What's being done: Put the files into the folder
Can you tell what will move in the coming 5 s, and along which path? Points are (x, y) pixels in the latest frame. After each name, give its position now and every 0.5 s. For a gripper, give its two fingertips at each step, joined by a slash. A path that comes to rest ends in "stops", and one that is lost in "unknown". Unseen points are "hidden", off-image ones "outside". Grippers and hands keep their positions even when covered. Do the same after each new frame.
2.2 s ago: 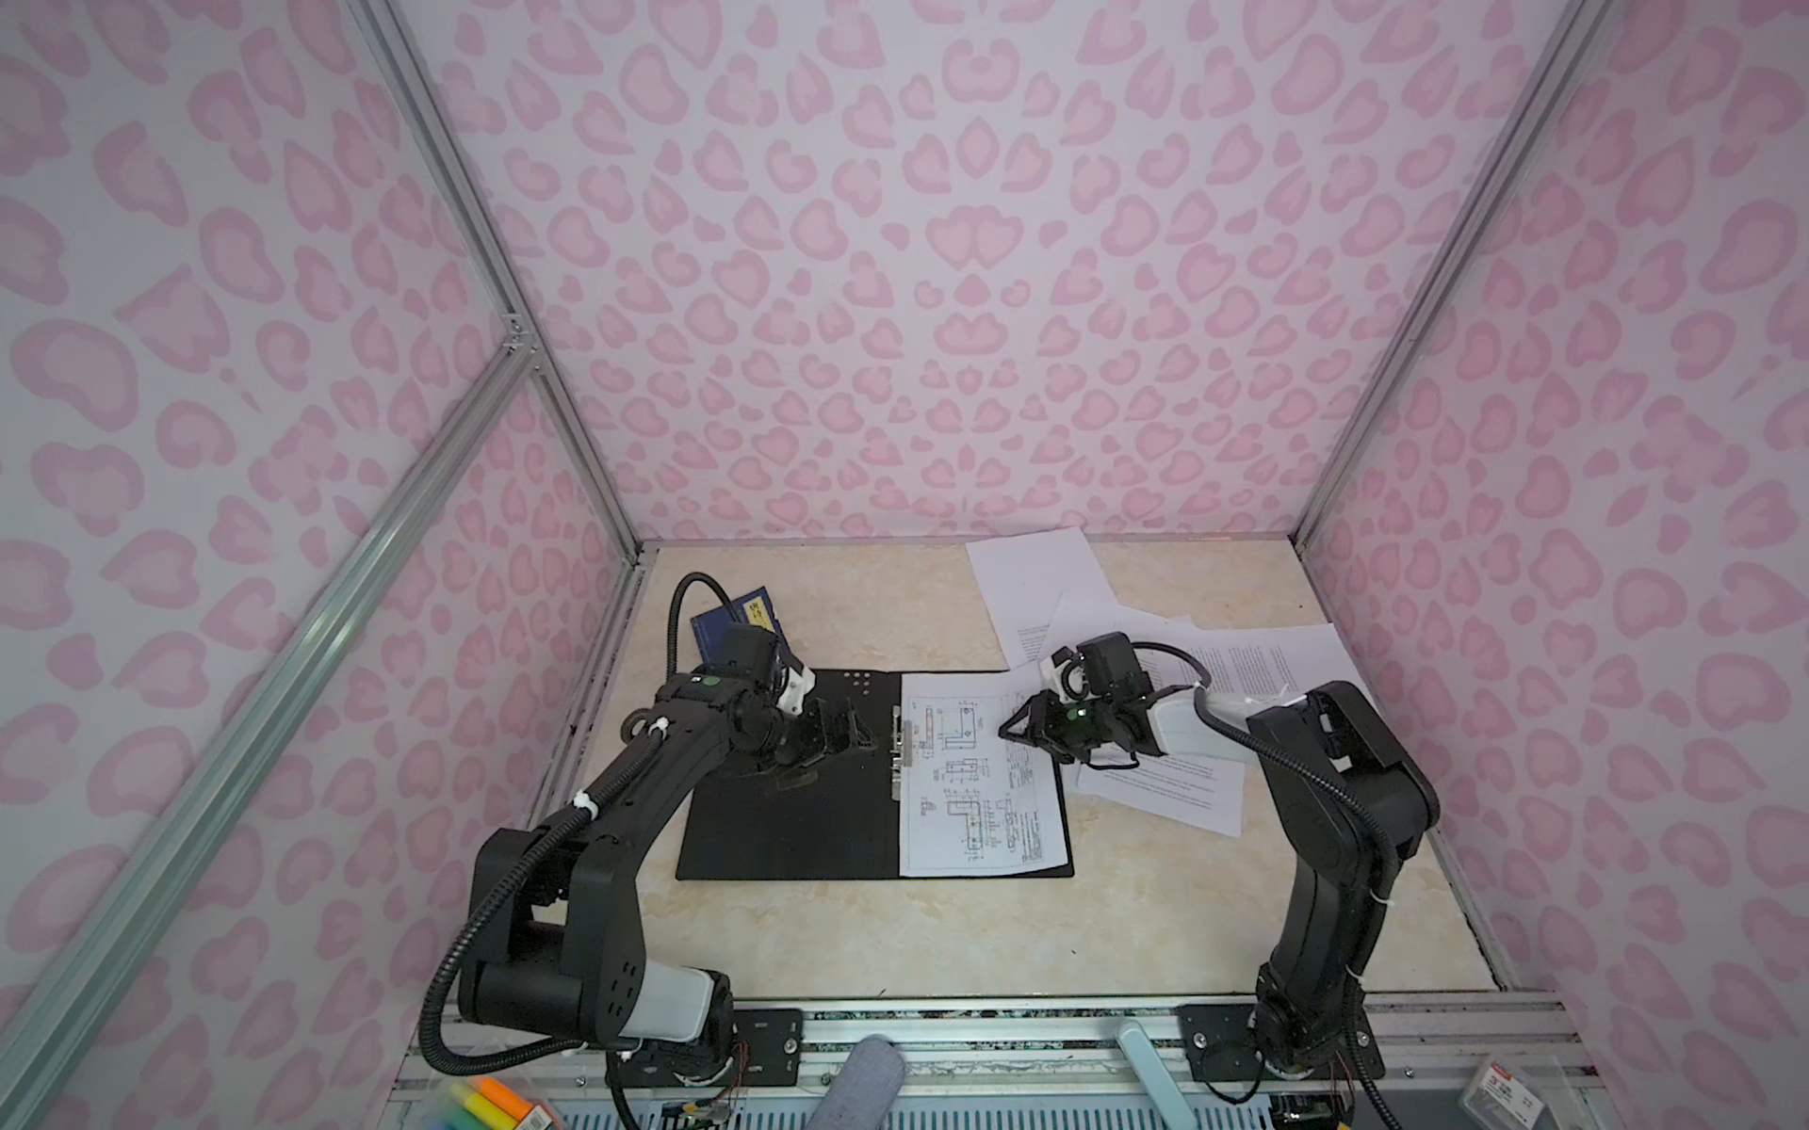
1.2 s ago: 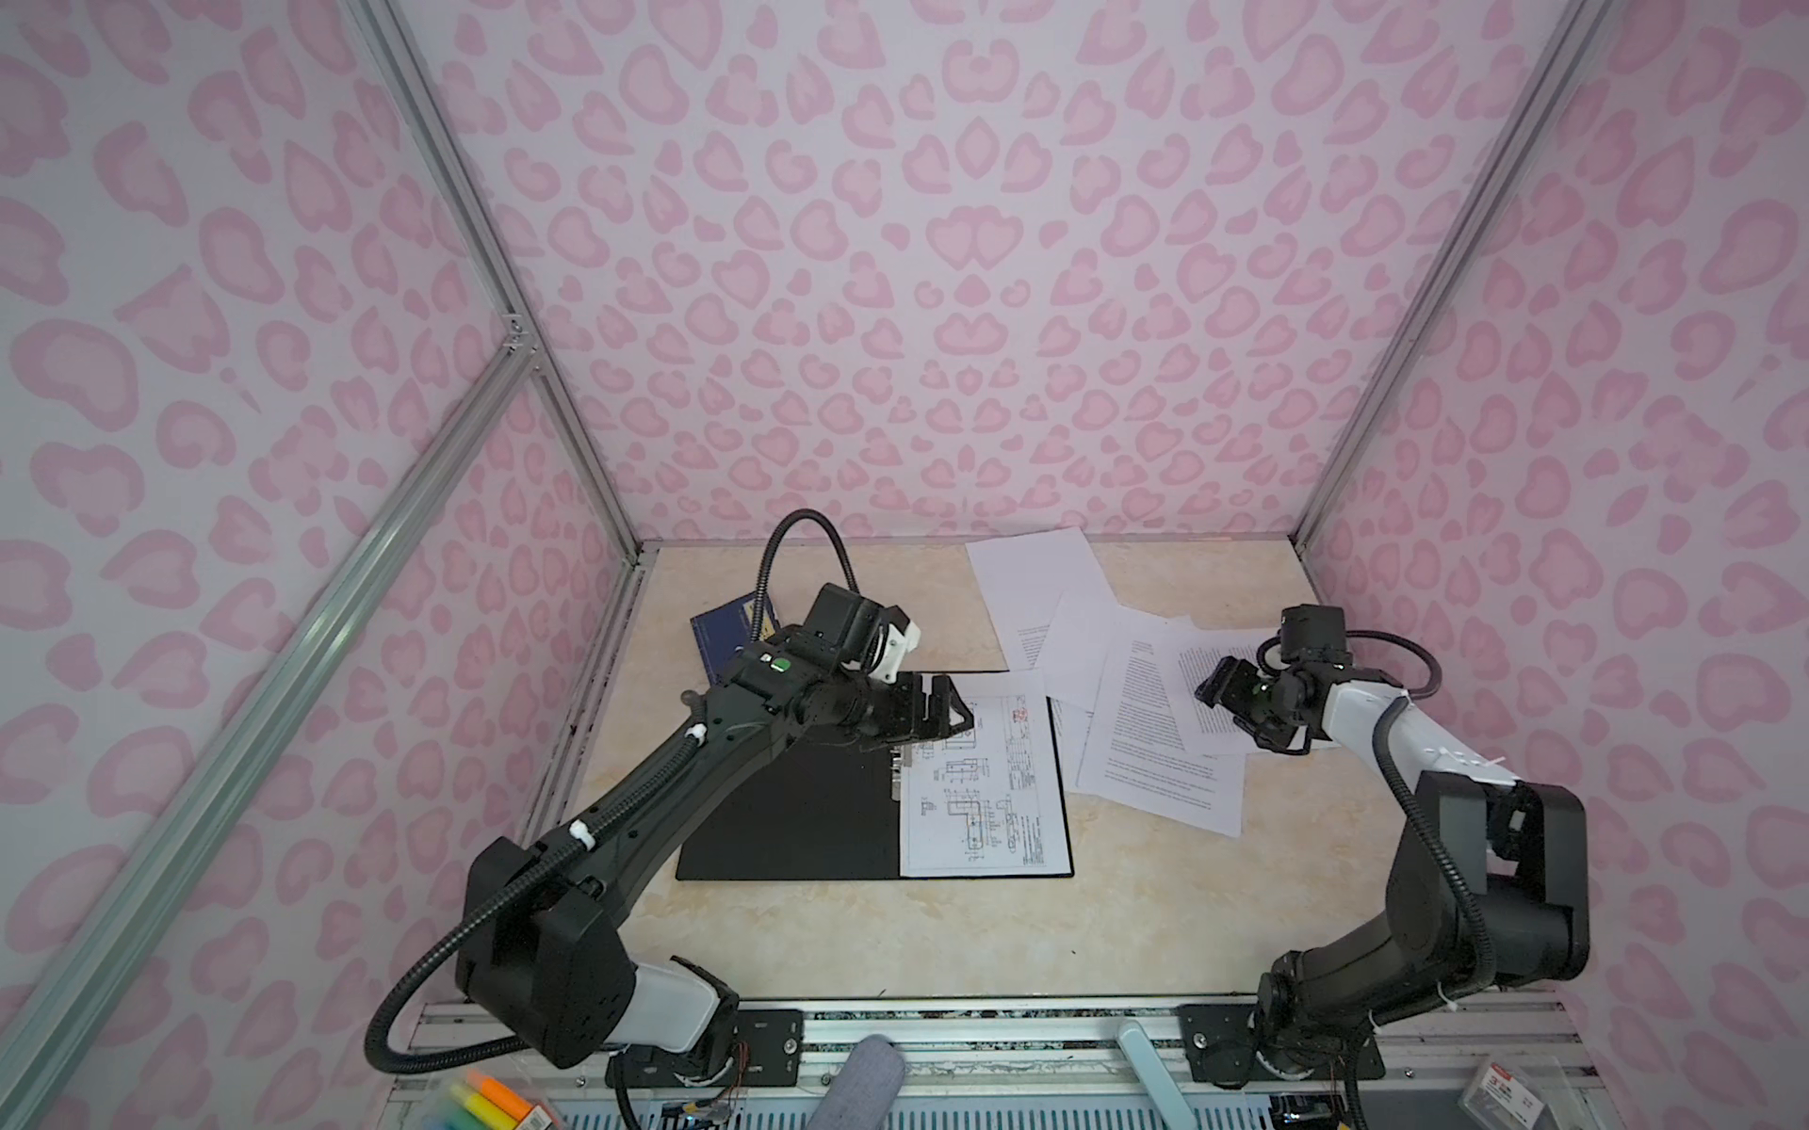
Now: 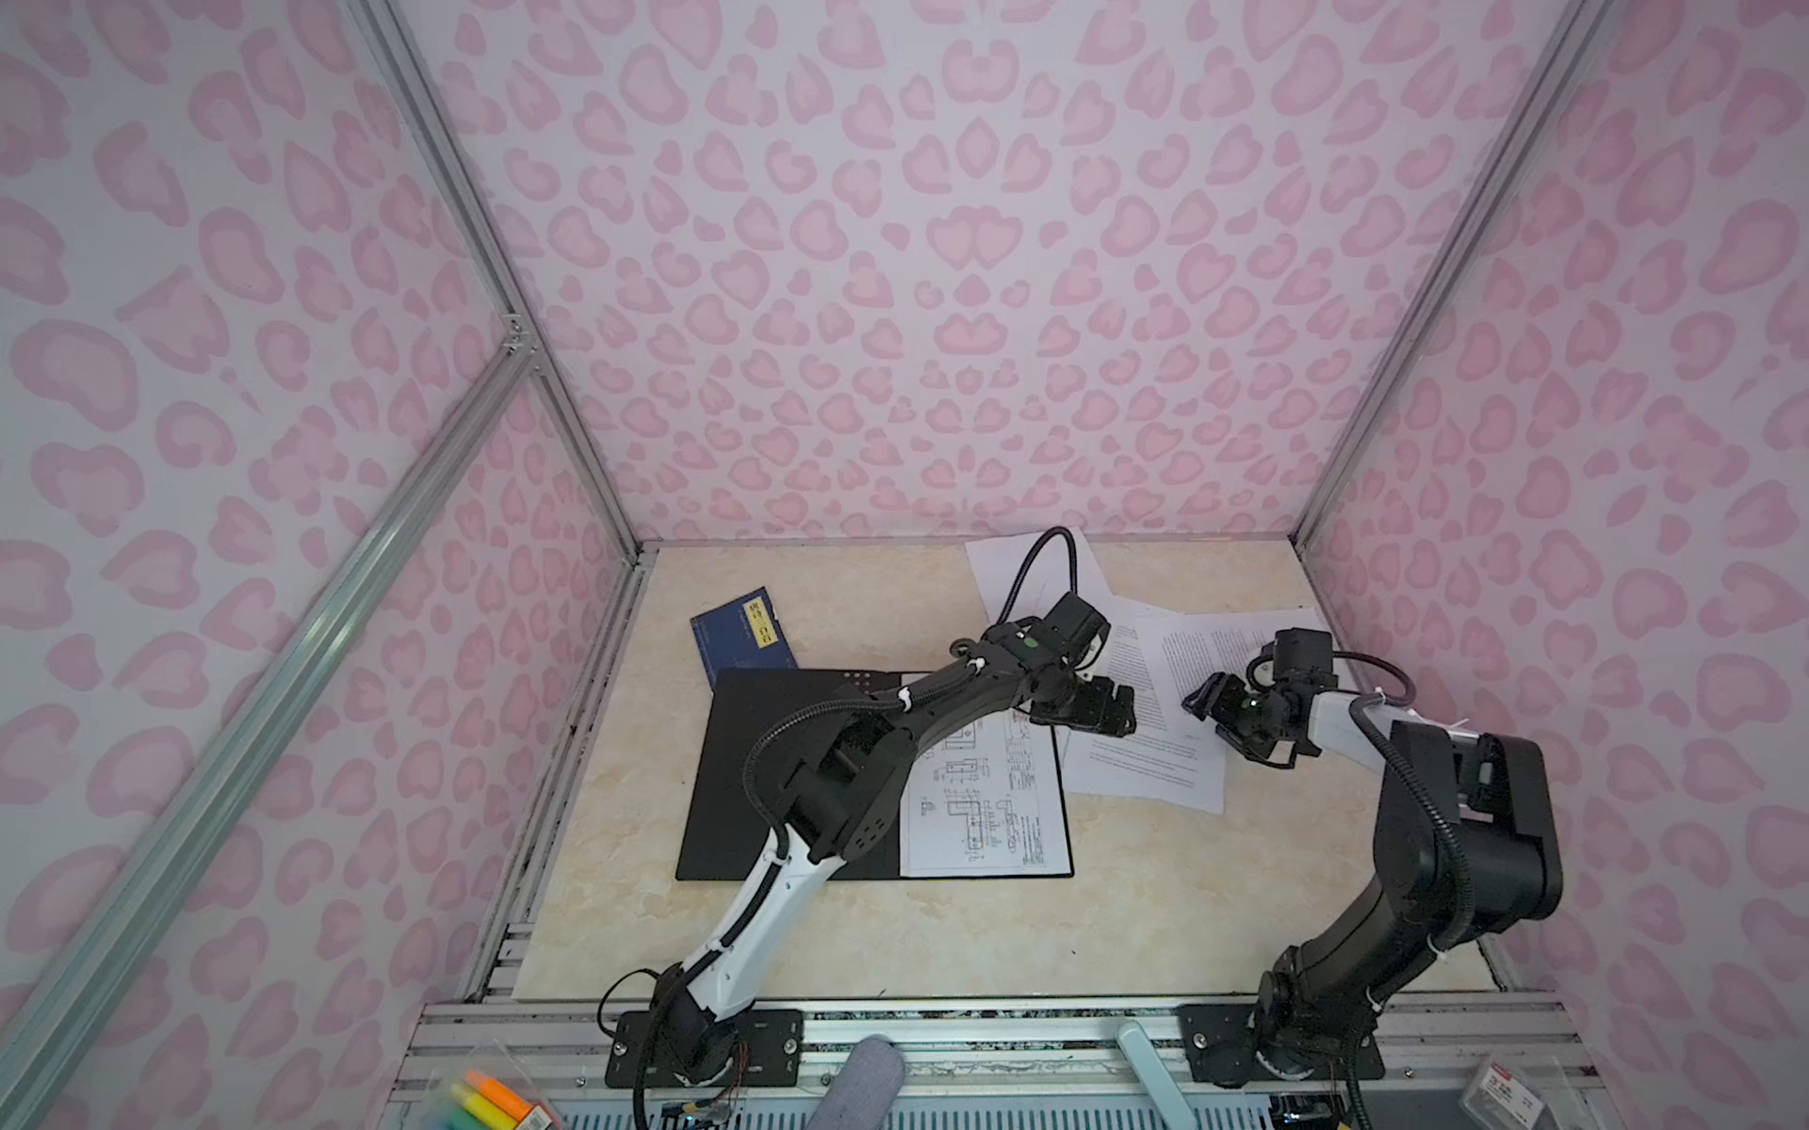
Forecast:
robot's left gripper: (1078, 718)/(1136, 727) (1076, 710)/(1131, 716) (1091, 708)/(1121, 704) (1089, 699)/(1098, 696) (1089, 696)/(1091, 695) (1061, 702)/(1063, 701) (1061, 708)/(1063, 706) (1073, 693)/(1075, 691) stops
robot's right gripper: (1184, 707)/(1216, 733) (1180, 703)/(1211, 729) (1179, 701)/(1208, 728) (1180, 698)/(1208, 725) (1182, 699)/(1210, 729) (1201, 689)/(1235, 732) (1189, 714)/(1220, 759) (1182, 732)/(1210, 779) (1175, 740)/(1199, 787) stops

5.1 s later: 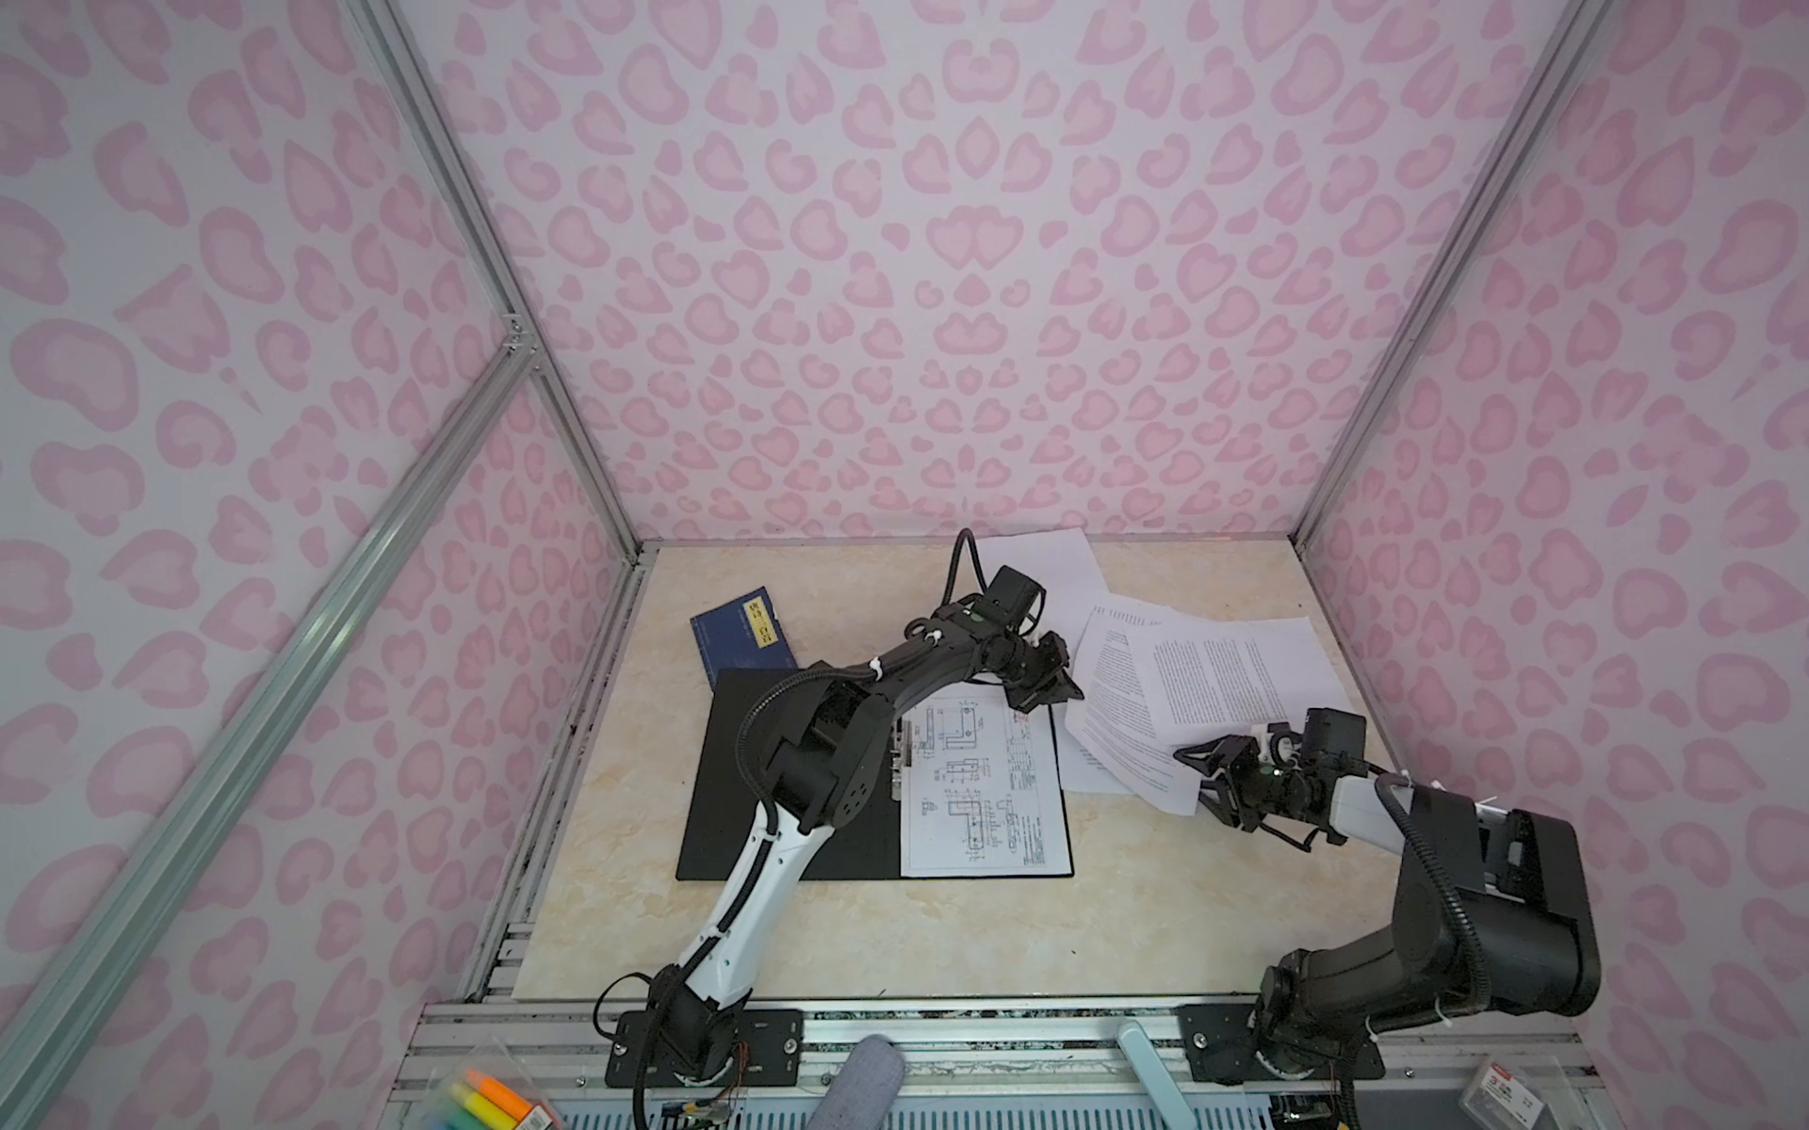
printed text sheet: (1148, 706) (1148, 704) (1151, 705) (1158, 706) (1168, 704) (1188, 701) (1185, 687) (1150, 668) (1062, 648) (1005, 686) (997, 755)
printed text sheet: (1238, 681) (1236, 681) (1237, 676) (1241, 672) (1246, 670) (1256, 670) (1264, 668) (1270, 679) (1277, 700) (1287, 693) (1289, 689)
robot's left gripper: (1084, 696)/(1086, 695) (1086, 696)/(1087, 695) (1079, 697)/(1090, 690) (1060, 688)/(1091, 681) (1001, 695)/(1040, 706) (881, 626)/(952, 672) (856, 640)/(930, 678) (845, 661)/(920, 696) (820, 696)/(895, 729) (815, 704)/(891, 733) (818, 711)/(892, 740)
robot's right gripper: (1176, 754)/(1187, 785) (1182, 771)/(1184, 777) (1191, 759)/(1191, 760) (1206, 739)/(1207, 740) (1213, 737)/(1213, 739) (1226, 724)/(1226, 727) (1257, 677)/(1258, 680) (1193, 622)/(1194, 623) (1036, 594)/(1038, 595) (1049, 697)/(1050, 698) (1071, 746)/(1072, 747)

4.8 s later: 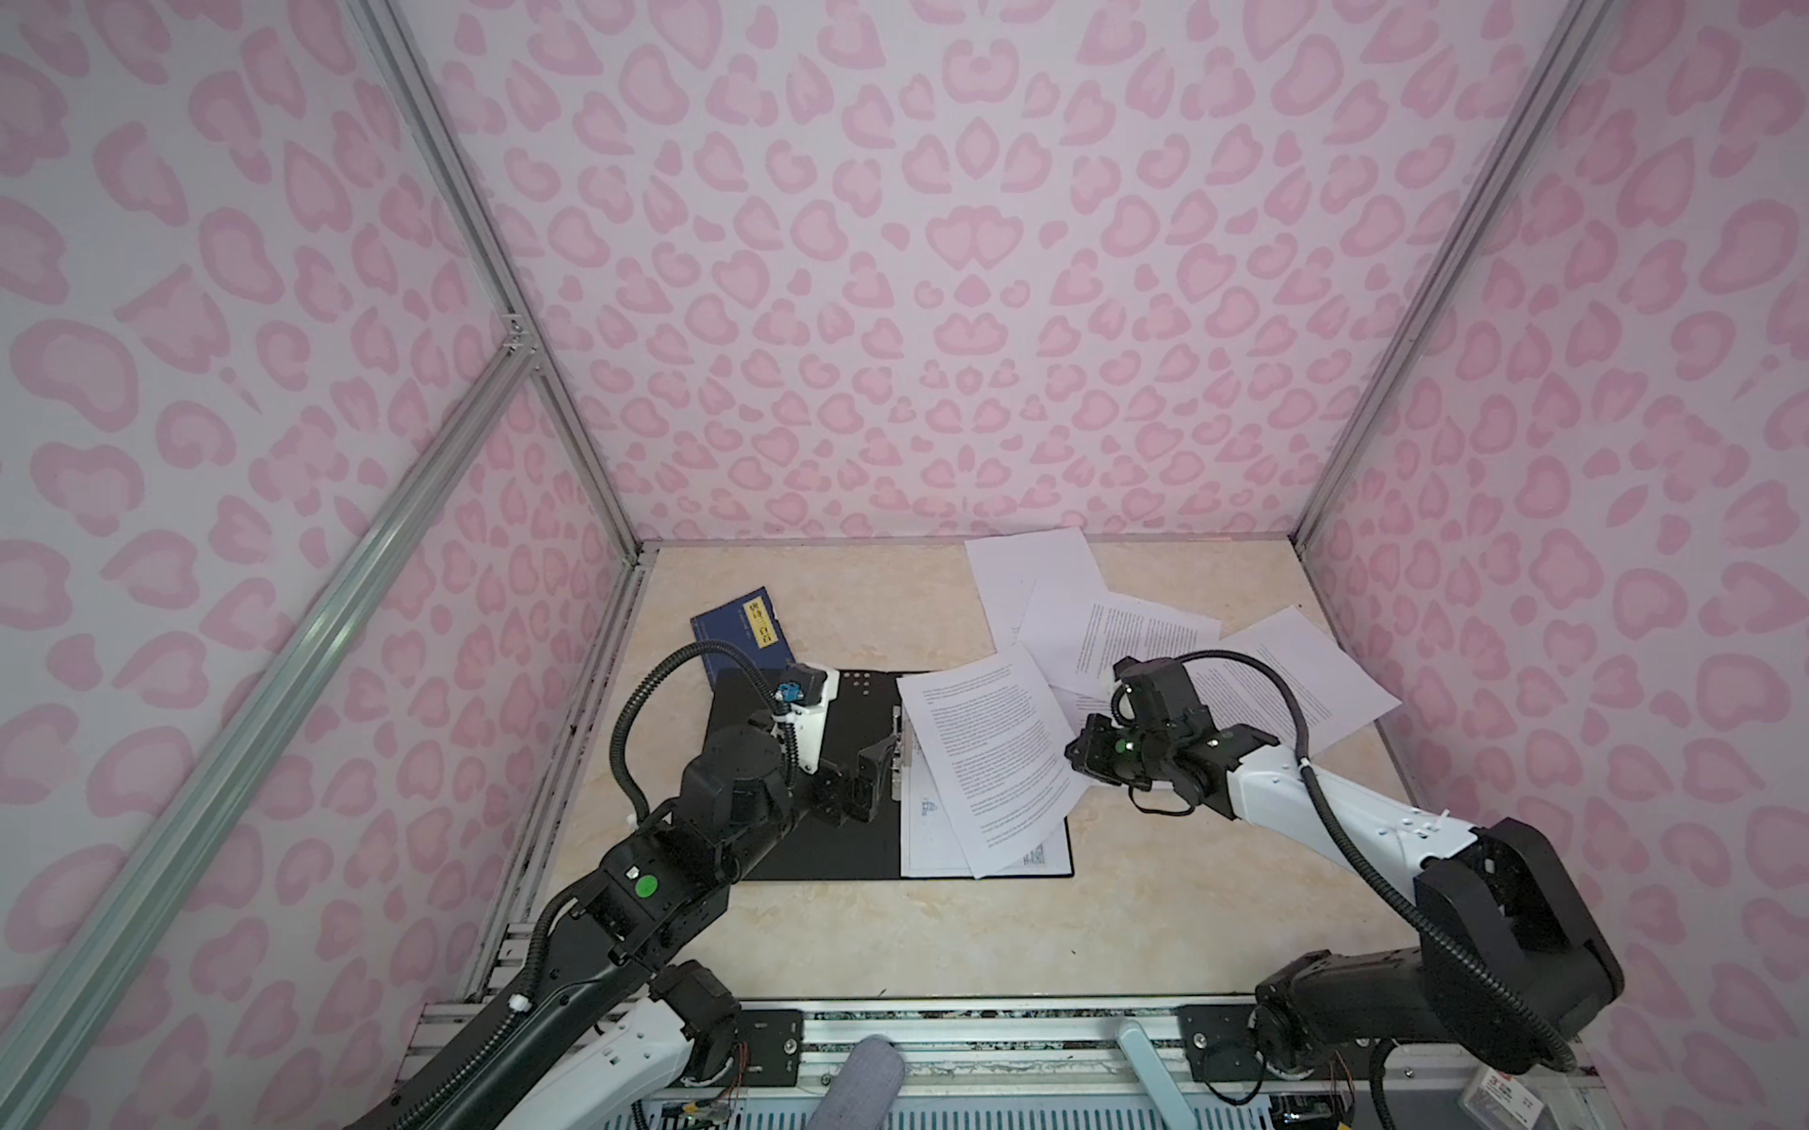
robot's right gripper: (1065, 751)/(1066, 751) (1066, 751)/(1067, 752) (1061, 776)/(1063, 777) (1055, 780)/(1057, 781) (1046, 788)/(1047, 789) (1040, 797)/(1041, 798) (1034, 798)/(1036, 798) (1036, 800)/(1037, 801) (1039, 809)/(1040, 810) (1030, 780)/(1080, 810) (1200, 705)/(1258, 754)

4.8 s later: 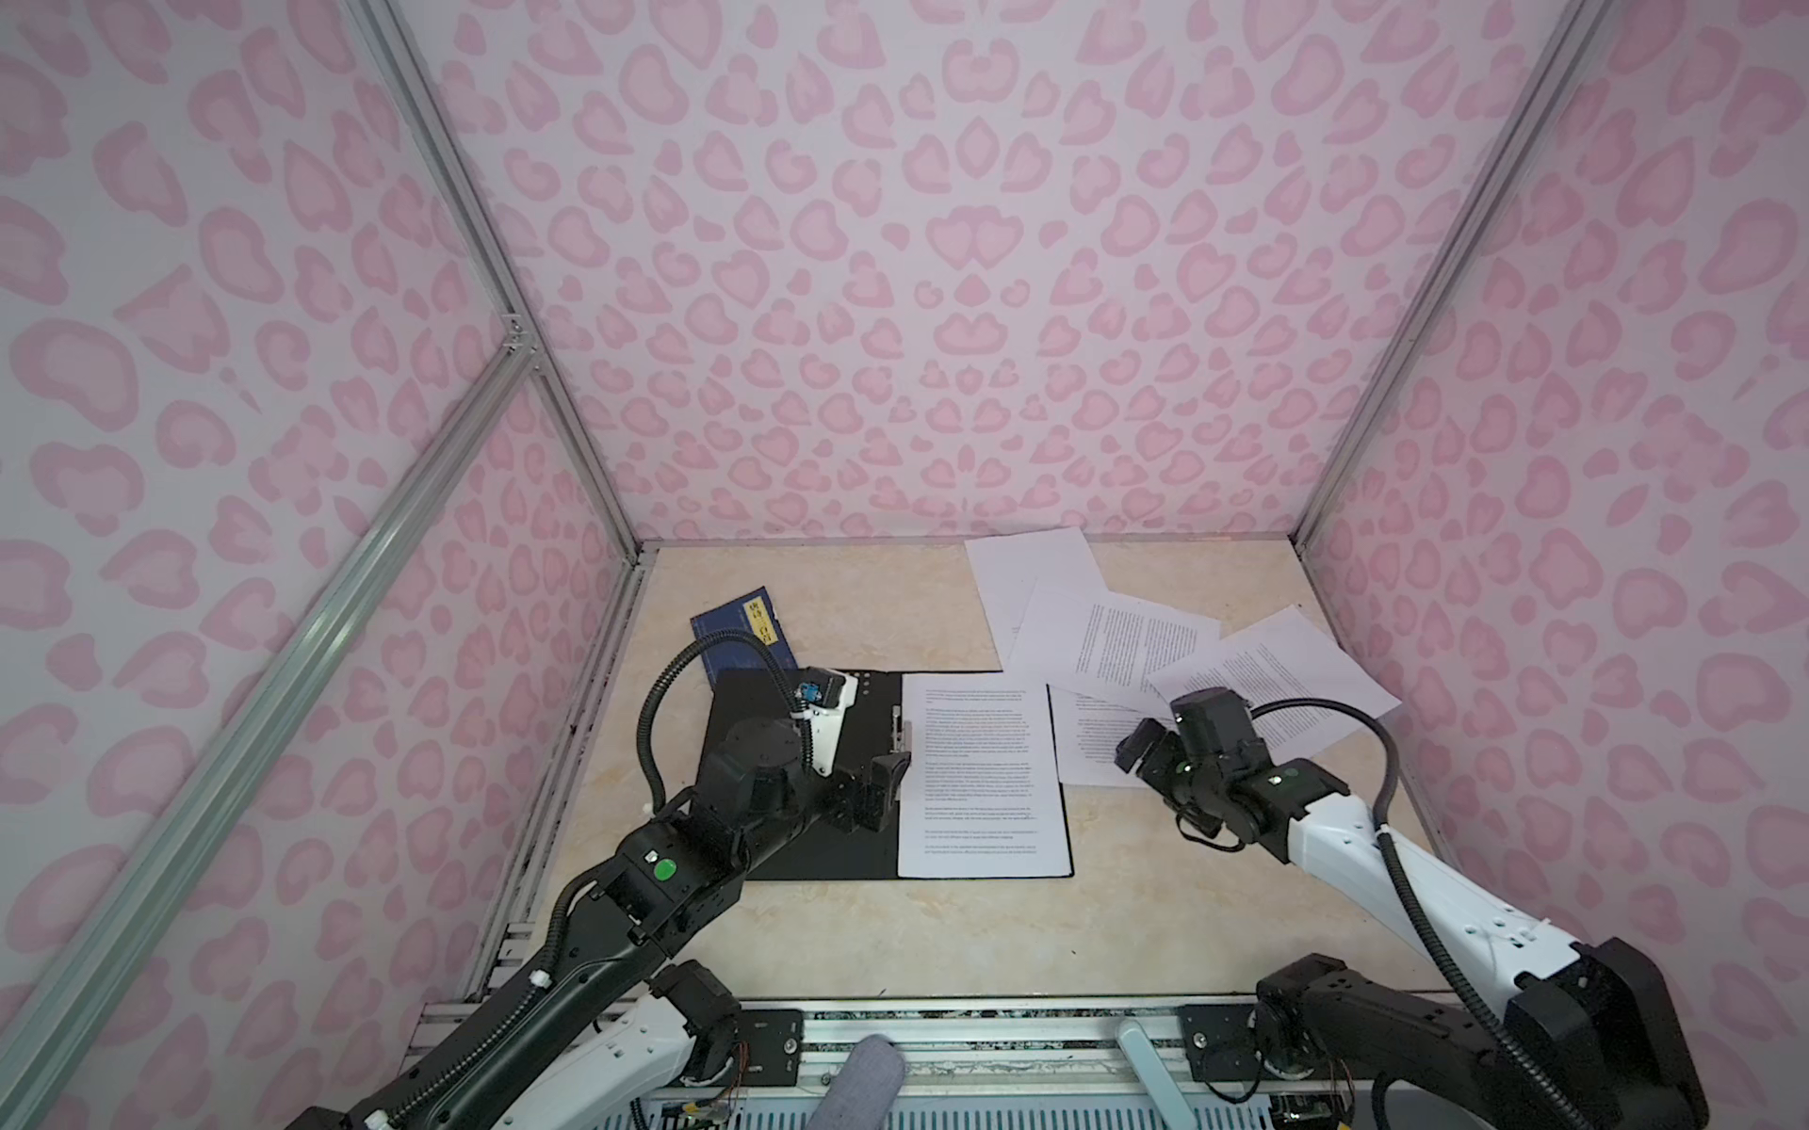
printed text sheet: (1289, 689) (1283, 694) (1268, 704) (1238, 751) (1232, 788) (1234, 788) (1224, 778) (1211, 768) (1210, 767) (1198, 756) (1193, 746)
robot's left gripper: (836, 725)/(907, 755) (858, 753)/(925, 775) (884, 761)/(949, 771) (936, 745)/(999, 757) (1095, 752)/(1148, 775) (1143, 750)/(1194, 773) (1140, 784)/(1187, 813) (1127, 805)/(1174, 832) stops
robot's right gripper: (1119, 748)/(1175, 792) (1248, 686)/(1302, 729) (1199, 678)/(1247, 711) (1184, 764)/(1232, 803) (1296, 757)/(1341, 822) (1296, 762)/(1338, 826) (1287, 738)/(1329, 796) (1270, 703)/(1309, 755) (1294, 697)/(1335, 748) (1255, 699)/(1289, 749) (1215, 728)/(1241, 783)

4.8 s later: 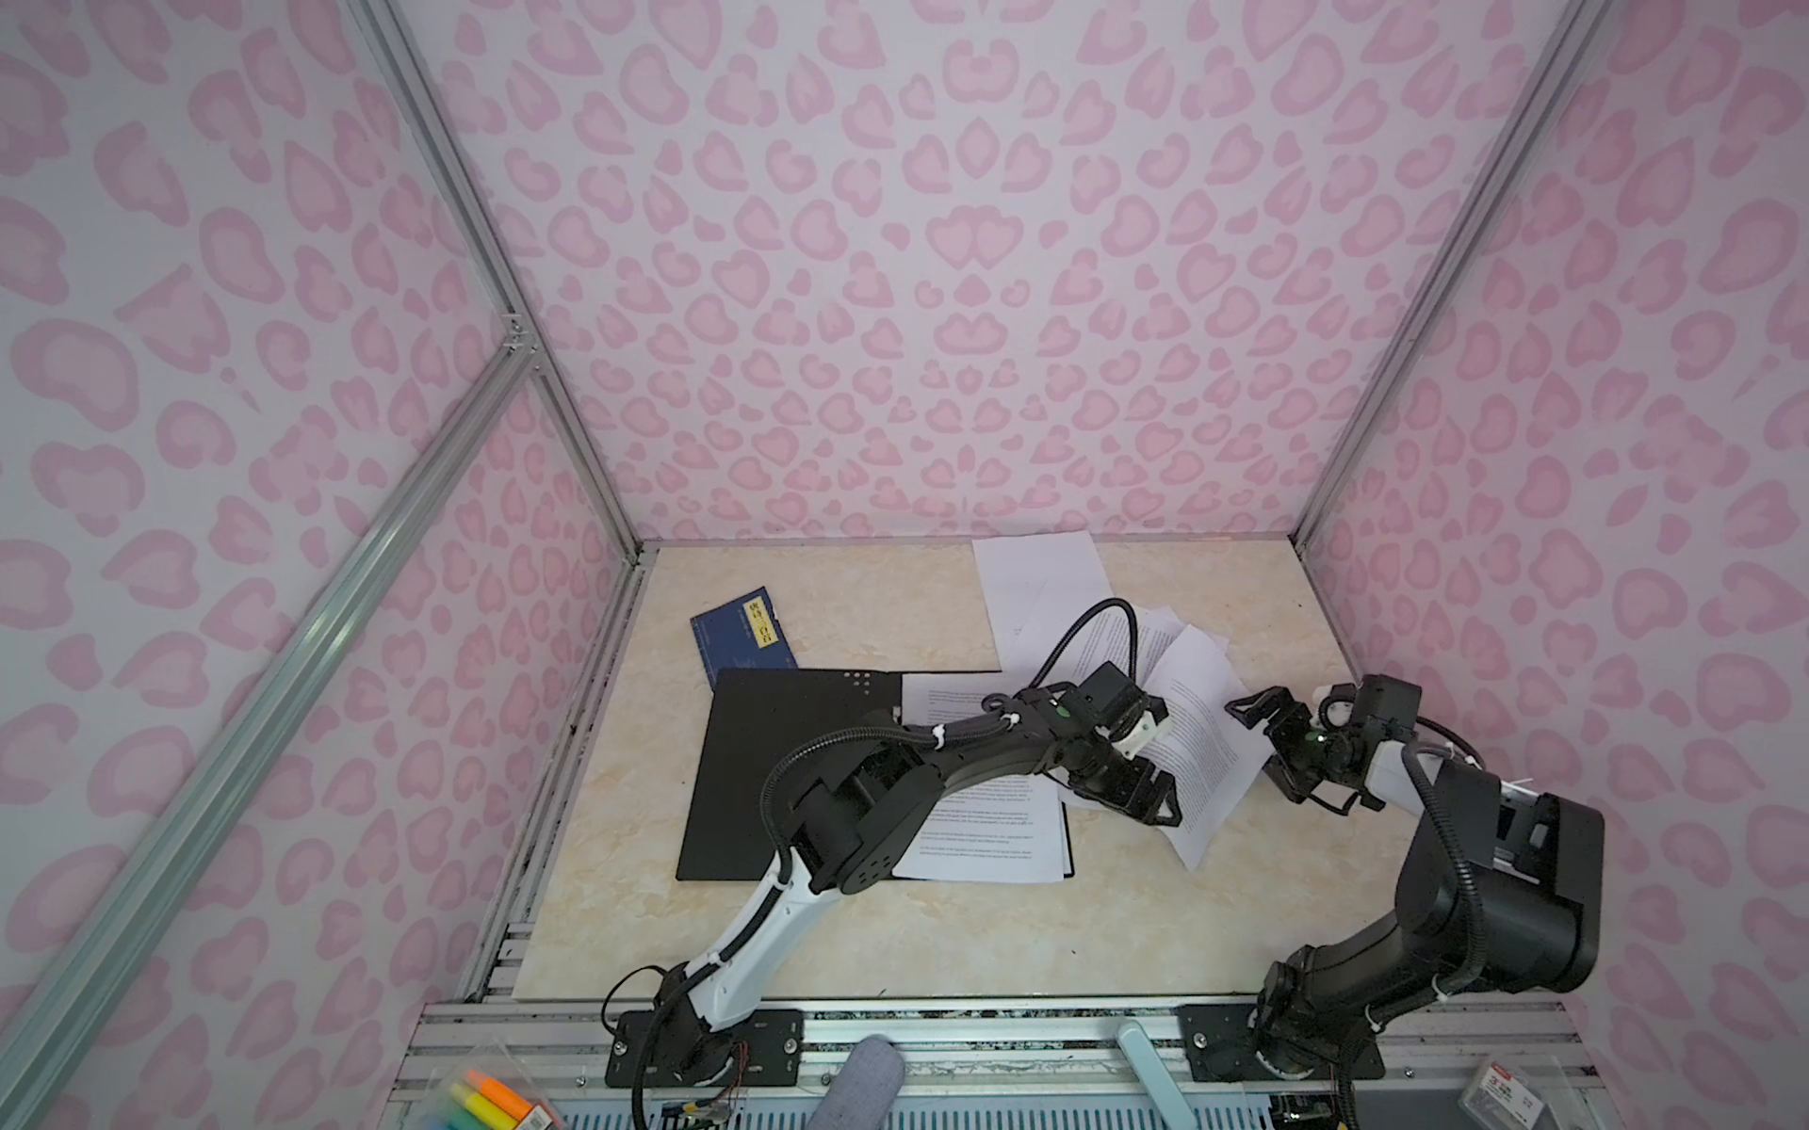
printed text sheet: (1187, 746) (1201, 746) (1215, 746) (1225, 733) (1226, 727) (1221, 728) (1219, 726) (1238, 701) (1263, 670) (1057, 644) (1001, 695)
robot's left gripper: (1129, 804)/(1178, 824) (1132, 801)/(1180, 820) (1131, 801)/(1179, 819) (1129, 802)/(1178, 820) (1129, 802)/(1178, 819) (1128, 802)/(1177, 818) (1126, 793)/(1176, 811) (1162, 719)/(1218, 742) (1055, 684)/(1126, 721) (792, 735)/(874, 754) (802, 736)/(879, 755)
robot's right gripper: (1227, 714)/(1257, 767) (1204, 744)/(1223, 795) (1224, 762)/(1241, 805) (1242, 757)/(1253, 785) (1252, 755)/(1259, 772) (1265, 763)/(1266, 767) (1264, 763)/(1265, 765) (1274, 740)/(1274, 741) (1248, 649)/(1249, 650) (1036, 595)/(1037, 595) (1068, 649)/(1070, 650)

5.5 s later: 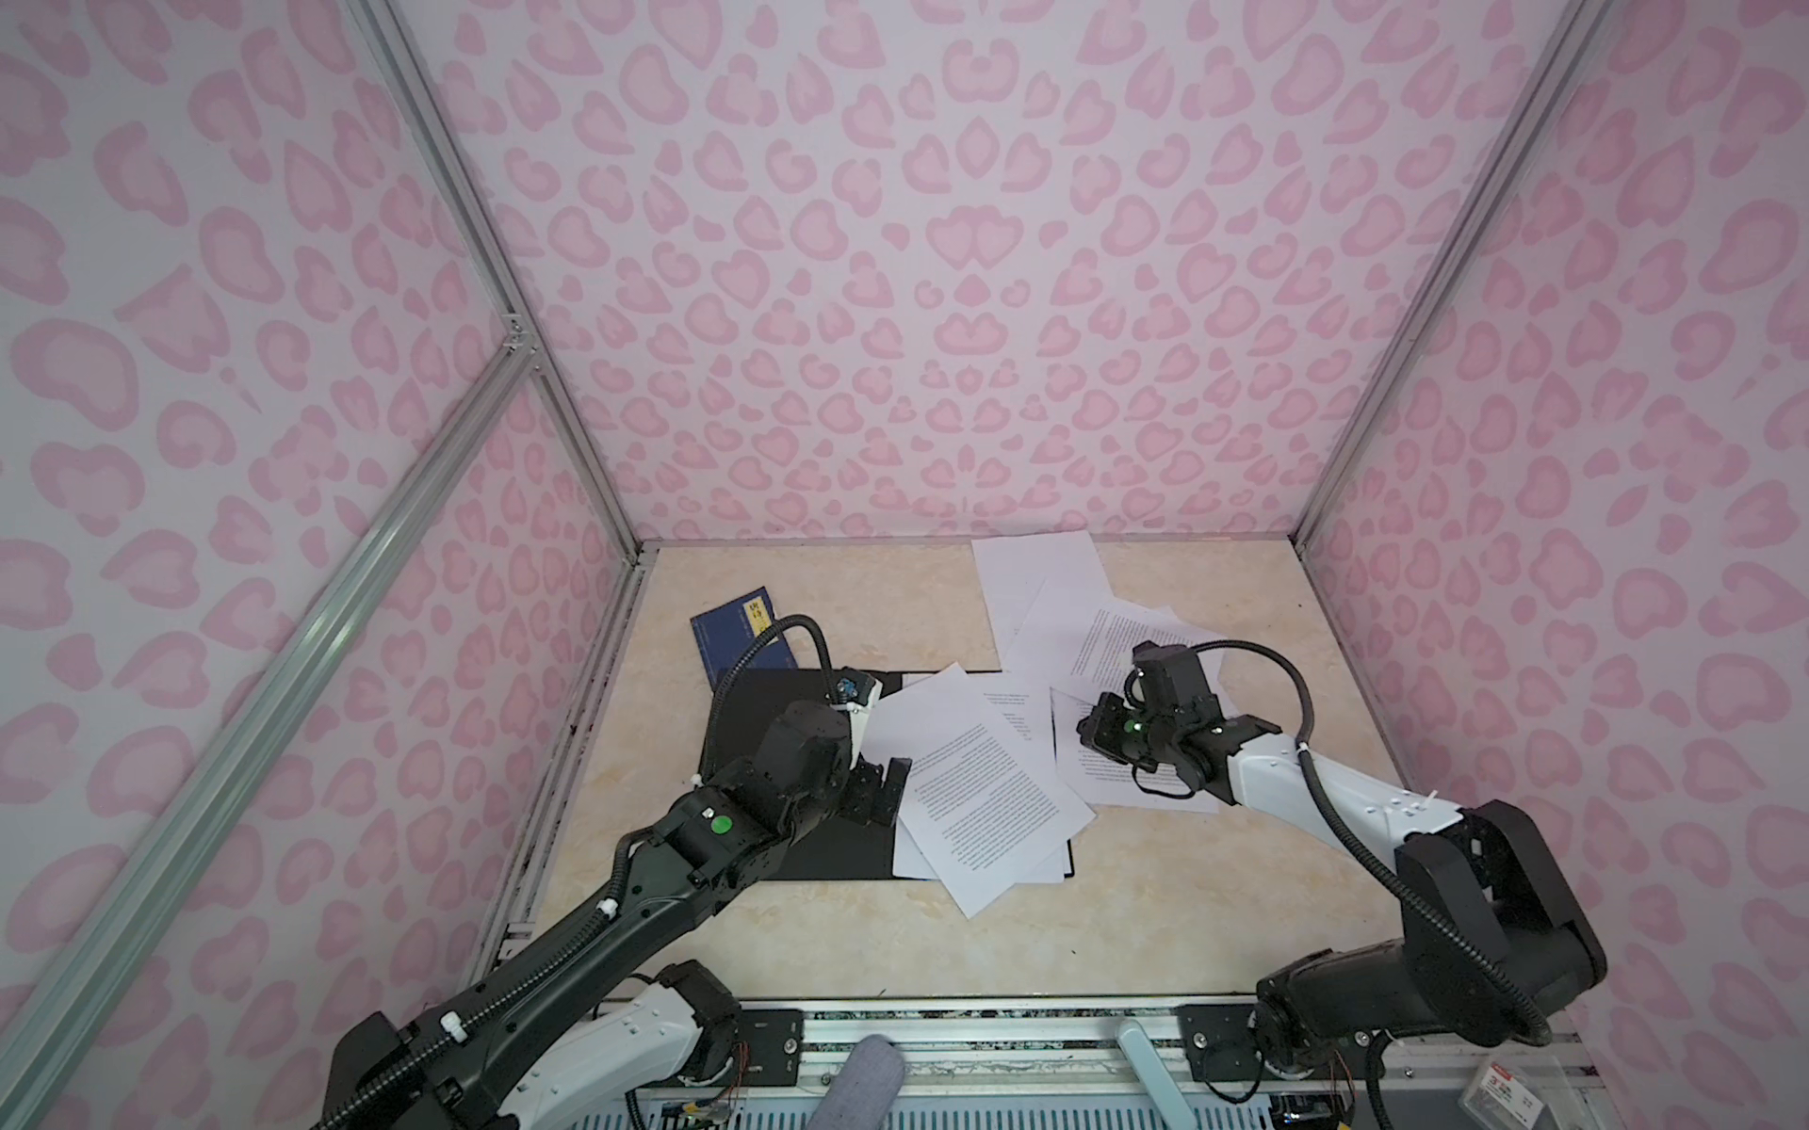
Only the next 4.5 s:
printed text sheet: (969, 785) (972, 785) (974, 785) (975, 785) (973, 753) (1005, 697) (1043, 638) (1042, 628) (1023, 618) (1000, 602)
robot's left gripper: (837, 733)/(908, 762) (829, 765)/(897, 761) (850, 768)/(894, 750) (876, 742)/(886, 737) (902, 690)/(904, 690) (1002, 627)/(1004, 627) (1032, 578)/(1033, 579) (1032, 567)/(1034, 567) (1010, 560)/(1012, 560) (966, 556)/(967, 555)
robot's right gripper: (1078, 726)/(1080, 727) (1041, 705)/(1065, 713) (1037, 714)/(1076, 728) (1060, 712)/(1098, 729) (1078, 684)/(1119, 703) (1096, 631)/(1125, 646) (1124, 603)/(1131, 604) (1075, 601)/(1070, 590) (1050, 615)/(1041, 604) (1044, 614)/(1037, 609)

